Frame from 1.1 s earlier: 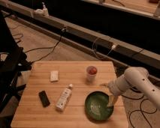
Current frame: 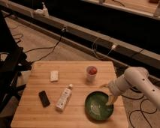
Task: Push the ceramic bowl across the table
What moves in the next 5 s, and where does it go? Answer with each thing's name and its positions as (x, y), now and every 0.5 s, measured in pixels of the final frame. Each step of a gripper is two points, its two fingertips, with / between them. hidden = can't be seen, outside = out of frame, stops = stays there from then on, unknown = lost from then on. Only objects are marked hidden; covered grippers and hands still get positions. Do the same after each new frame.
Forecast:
green ceramic bowl: (99, 106) (99, 106) (99, 106) (99, 106) (99, 106) (99, 106) (99, 106) (99, 106) (98, 106) (90, 108) (82, 111)
robot's right gripper: (108, 104)/(101, 87) (108, 104)/(101, 87) (111, 105)/(104, 88) (120, 107)/(114, 90) (123, 108)/(118, 92) (124, 109)/(118, 91) (123, 104)/(121, 97) (120, 102)/(120, 101) (114, 105)/(114, 103) (105, 107)/(105, 106) (96, 110)/(95, 109)

